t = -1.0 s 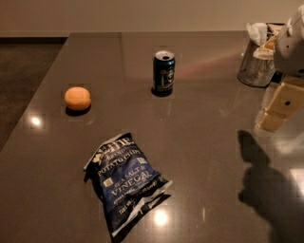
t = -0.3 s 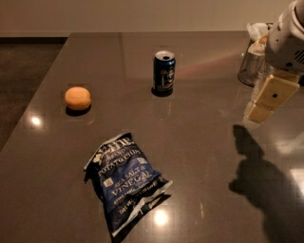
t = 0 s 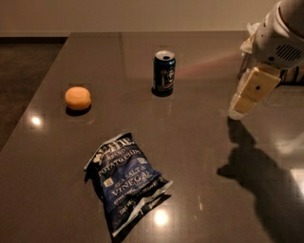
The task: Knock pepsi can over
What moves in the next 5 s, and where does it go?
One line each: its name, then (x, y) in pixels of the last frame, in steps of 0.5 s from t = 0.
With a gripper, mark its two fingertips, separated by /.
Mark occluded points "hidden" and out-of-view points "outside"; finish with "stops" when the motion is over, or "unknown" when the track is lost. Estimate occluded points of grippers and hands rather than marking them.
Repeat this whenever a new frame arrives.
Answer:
blue pepsi can: (164, 73) (164, 73) (164, 73) (164, 73) (164, 73) (165, 72) (167, 71) (171, 74) (178, 80) (179, 84) (178, 89)
robot gripper: (234, 116)/(242, 47) (206, 105)/(222, 47) (185, 98)/(203, 48) (166, 92)/(185, 49) (148, 87)/(167, 51) (152, 78)/(164, 54) (156, 69)/(160, 57) (159, 72)/(162, 59) (164, 80)/(167, 66) (163, 87)/(166, 72) (162, 93)/(164, 78)

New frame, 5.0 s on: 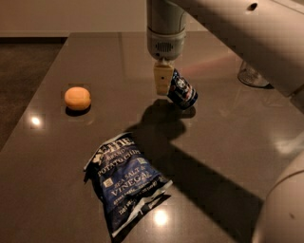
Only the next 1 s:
blue pepsi can: (178, 89) (174, 94) (164, 100)
robot gripper: (162, 93)/(164, 78) (161, 100)/(163, 83) (159, 109)/(161, 85)

